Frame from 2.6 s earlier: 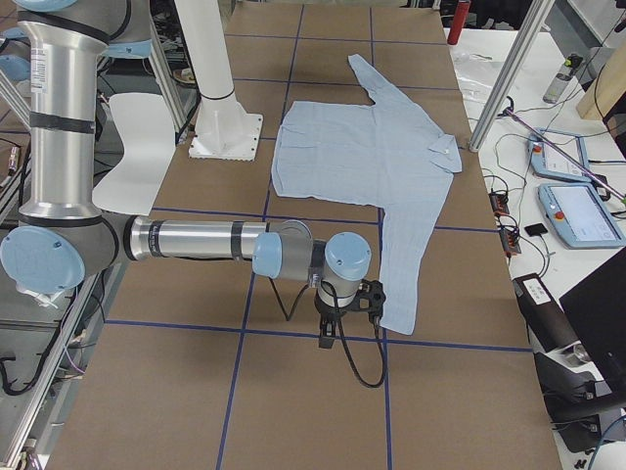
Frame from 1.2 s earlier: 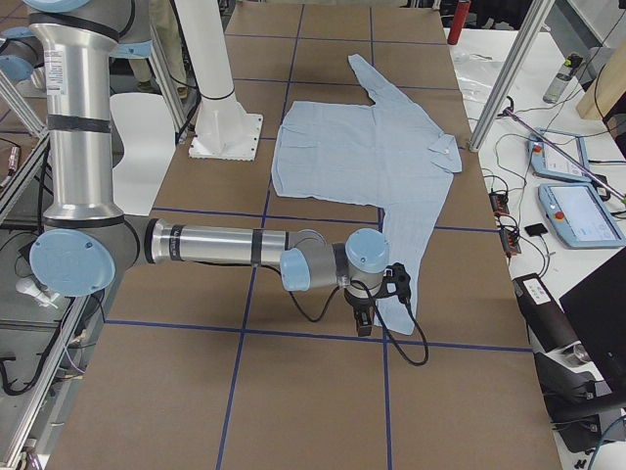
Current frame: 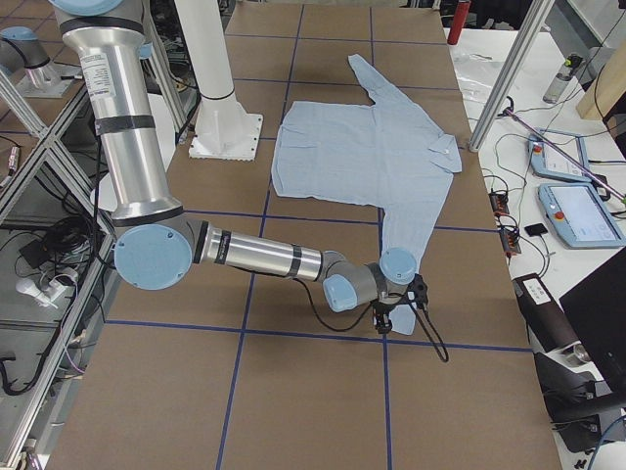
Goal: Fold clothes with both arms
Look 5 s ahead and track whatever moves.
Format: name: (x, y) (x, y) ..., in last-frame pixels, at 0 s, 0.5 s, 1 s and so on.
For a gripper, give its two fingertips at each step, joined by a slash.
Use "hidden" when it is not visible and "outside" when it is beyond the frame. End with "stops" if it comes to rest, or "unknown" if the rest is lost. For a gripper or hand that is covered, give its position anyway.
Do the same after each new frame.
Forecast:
robot's right gripper: (374, 301)/(379, 327) (380, 309)/(385, 330) (380, 311)/(385, 331) (378, 311)/(383, 330) (377, 313)/(381, 330) (377, 318)/(379, 327) (382, 316)/(383, 321) (391, 308)/(392, 308) (402, 272)/(402, 273) (417, 212)/(417, 212) (420, 130)/(420, 131)

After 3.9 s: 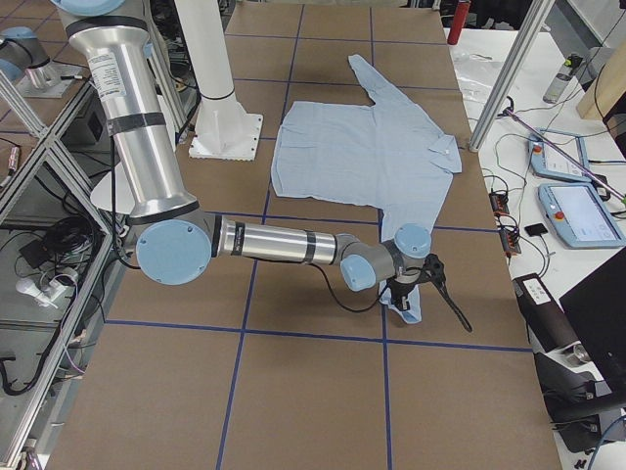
light blue long-sleeved shirt: (372, 164) (370, 160) (369, 156) (368, 152) stops
robot's left gripper: outside outside outside outside outside outside outside outside (362, 9)/(364, 15) (342, 34)/(347, 39) (340, 44)/(346, 50)
robot's right gripper: (400, 280)/(400, 281) (414, 222)/(415, 222) (420, 140)/(420, 140) (417, 109)/(418, 109) (408, 113)/(408, 113) (401, 113)/(401, 114) (390, 103)/(397, 115) (391, 100)/(397, 115) (392, 118)/(396, 135) (390, 146)/(397, 163) (387, 155)/(395, 174)

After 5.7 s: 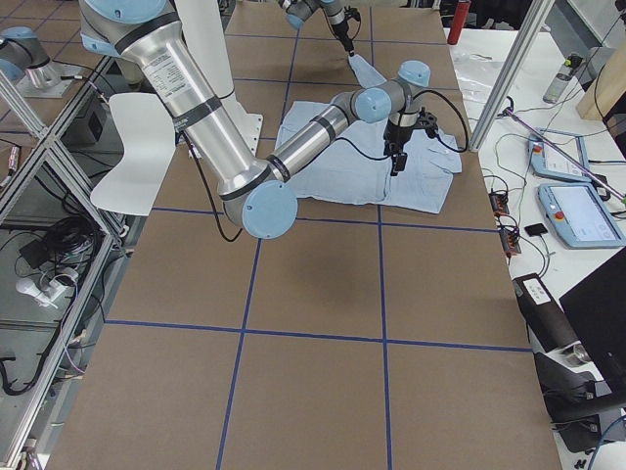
robot's left gripper: (348, 51)/(352, 57) (348, 53)/(352, 59) (349, 55)/(352, 59) (349, 56)/(352, 59) (349, 56)/(352, 59) (349, 56)/(351, 59) (350, 58)/(351, 58) (352, 59)/(352, 59) (365, 55)/(365, 55) (386, 55)/(386, 56) (403, 59)/(404, 59)
robot's right gripper: (386, 156)/(393, 175) (386, 156)/(393, 175) (386, 156)/(393, 175) (386, 156)/(393, 175) (387, 156)/(393, 175) (387, 155)/(393, 174) (387, 156)/(393, 175) (386, 156)/(392, 176) (380, 161)/(387, 181) (377, 168)/(383, 188) (379, 172)/(384, 193)

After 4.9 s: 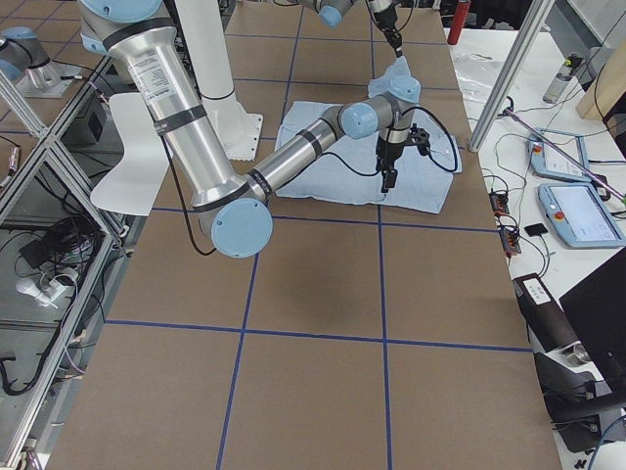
robot's left gripper: (399, 57)/(399, 57) (414, 75)/(414, 75) (409, 100)/(409, 100) (398, 109)/(398, 109) (385, 124)/(385, 124) (375, 138)/(375, 138) (379, 145)/(379, 145) (371, 155)/(373, 156) (367, 148)/(372, 152) (359, 129)/(363, 134) (344, 92)/(345, 98)
robot's right gripper: (378, 171)/(384, 191) (378, 176)/(383, 197) (377, 180)/(382, 201) (377, 182)/(381, 203) (375, 186)/(380, 207) (375, 188)/(379, 209) (375, 188)/(379, 209) (376, 186)/(380, 207) (376, 183)/(380, 204) (361, 178)/(364, 200) (326, 187)/(326, 210)

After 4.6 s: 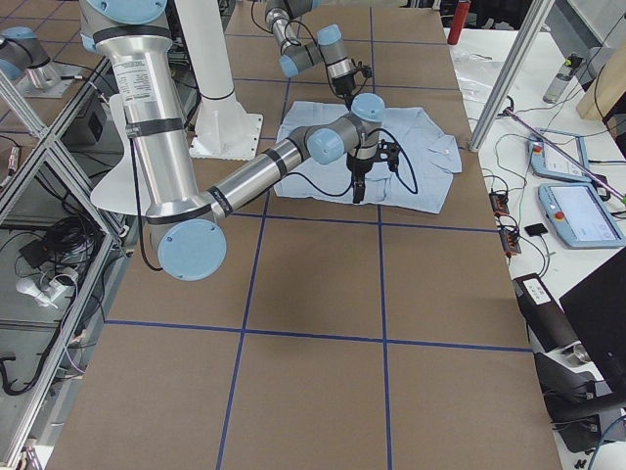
robot's left gripper: (356, 122)/(359, 126) (343, 89)/(343, 95) (341, 86)/(342, 91) stops
robot's right gripper: (355, 180)/(357, 202) (320, 188)/(319, 211) (296, 185)/(292, 207) (286, 187)/(282, 207) (286, 185)/(282, 202) (284, 189)/(280, 204) (282, 193)/(280, 204) stops

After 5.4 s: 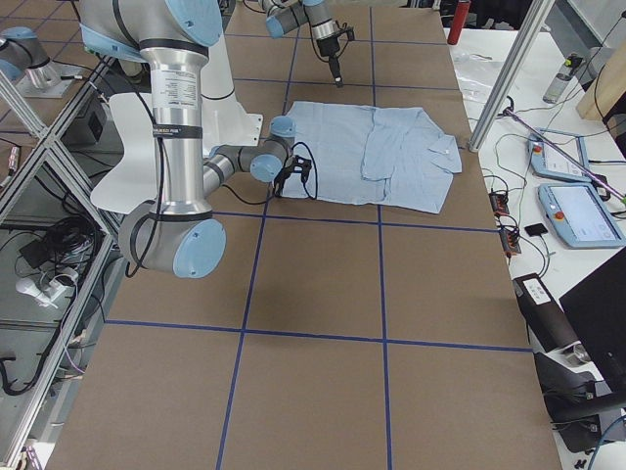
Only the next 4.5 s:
robot's left gripper: (341, 82)/(341, 88) (336, 80)/(337, 87) (313, 83)/(317, 88) (296, 93)/(301, 101) (294, 98)/(298, 106) (295, 101)/(298, 107) (296, 102)/(298, 107) stops
robot's right gripper: (279, 196)/(279, 196) (283, 189)/(283, 189) (284, 186)/(284, 186) (286, 185)/(286, 185) stops

